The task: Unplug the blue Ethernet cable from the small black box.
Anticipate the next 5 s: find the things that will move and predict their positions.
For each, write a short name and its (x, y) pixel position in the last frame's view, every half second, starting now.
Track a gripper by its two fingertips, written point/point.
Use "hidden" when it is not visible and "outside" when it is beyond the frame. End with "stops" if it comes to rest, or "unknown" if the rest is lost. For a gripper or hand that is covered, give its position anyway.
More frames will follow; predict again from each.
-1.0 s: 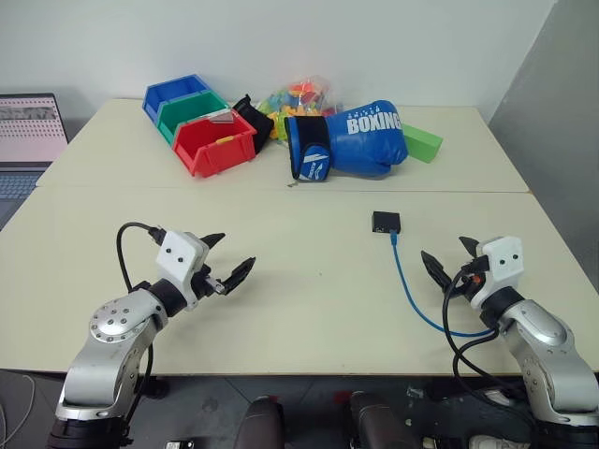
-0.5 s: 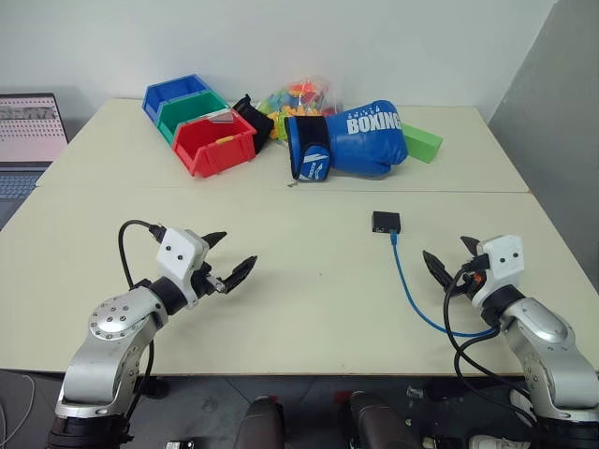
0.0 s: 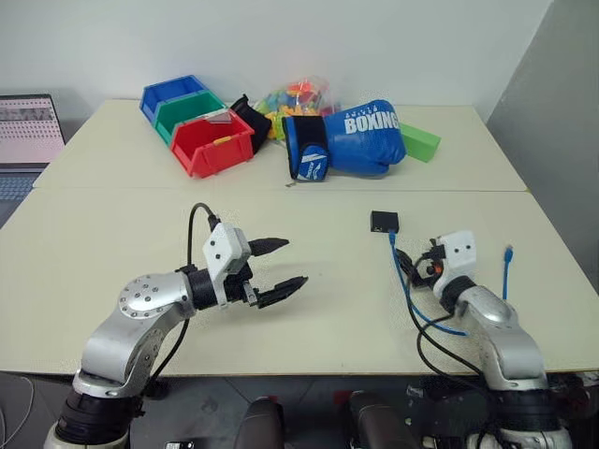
small black box: (386, 222) (382, 221) (352, 237) (321, 253) (302, 262) (295, 267) (287, 272) (283, 282) (276, 291) (271, 289) (268, 290)
blue Ethernet cable: (446, 330) (446, 330) (442, 323) (438, 317) (430, 304) (426, 300) (422, 296) (421, 302) (416, 304) (412, 301) (409, 299)
left gripper: (289, 241)/(308, 278) (286, 244)/(301, 281) (280, 251)/(293, 282) (274, 258)/(284, 284) (277, 259)/(286, 280) (283, 263)/(289, 279) (289, 267)/(292, 277) (289, 279)/(293, 290) (284, 288)/(287, 298) (278, 285)/(281, 296) (275, 286)/(278, 297)
right gripper: (431, 239)/(395, 248) (402, 235)/(377, 239) (373, 239)/(358, 245) (343, 244)/(340, 251) (323, 247)/(323, 257) (316, 249)/(317, 262) (308, 252)/(310, 267) (313, 252)/(310, 282) (306, 254)/(298, 283) (300, 265)/(293, 291) (294, 268)/(285, 294)

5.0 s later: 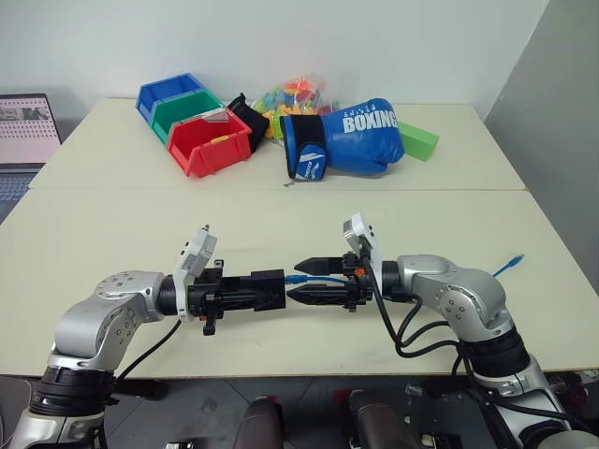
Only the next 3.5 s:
small black box: (268, 290) (270, 290) (271, 296) (276, 293) (268, 284) (248, 272) (208, 221) (187, 207)
blue Ethernet cable: (409, 299) (409, 299) (412, 301) (416, 302) (424, 302) (444, 290) stops
left gripper: (275, 286)/(278, 297) (276, 286)/(280, 297) (279, 293)/(282, 303) (282, 289)/(286, 299) (275, 280)/(279, 290) (253, 268)/(258, 277) (207, 216)/(219, 223) (183, 201)/(197, 208)
right gripper: (294, 268)/(285, 294) (288, 277)/(285, 289) (293, 284)/(290, 293) (301, 283)/(299, 291) (322, 262)/(319, 270) (366, 195)/(357, 204) (334, 200)/(317, 225) (309, 210)/(290, 247)

